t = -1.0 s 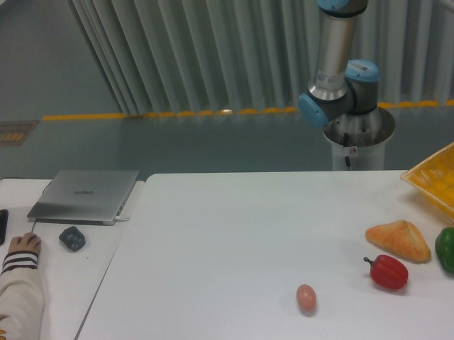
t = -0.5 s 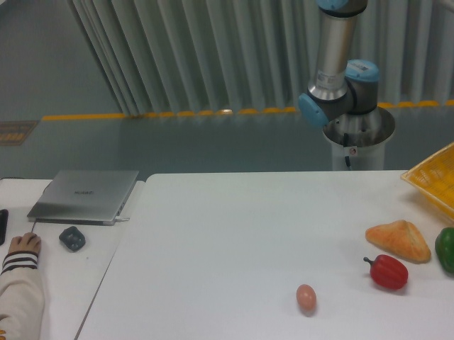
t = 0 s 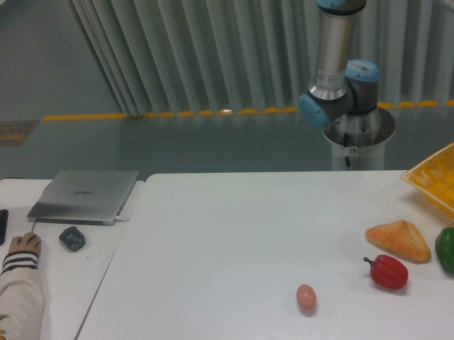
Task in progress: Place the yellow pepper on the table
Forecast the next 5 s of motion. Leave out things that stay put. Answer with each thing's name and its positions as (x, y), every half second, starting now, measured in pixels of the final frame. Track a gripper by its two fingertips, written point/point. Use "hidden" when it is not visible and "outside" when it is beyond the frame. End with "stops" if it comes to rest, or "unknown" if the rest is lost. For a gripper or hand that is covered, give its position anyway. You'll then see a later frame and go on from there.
gripper: outside outside outside outside outside outside outside outside outside outside outside/(444, 267)

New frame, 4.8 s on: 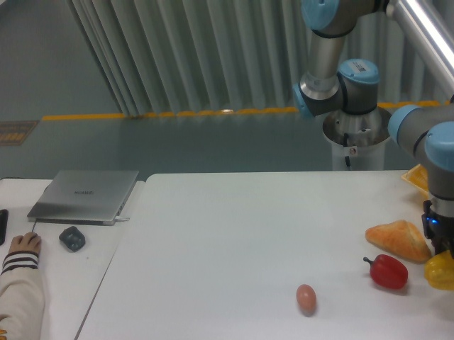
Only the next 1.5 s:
yellow bell pepper: (445, 271) (435, 293) stops
gripper: outside/(451, 267) outside/(432, 253) outside outside

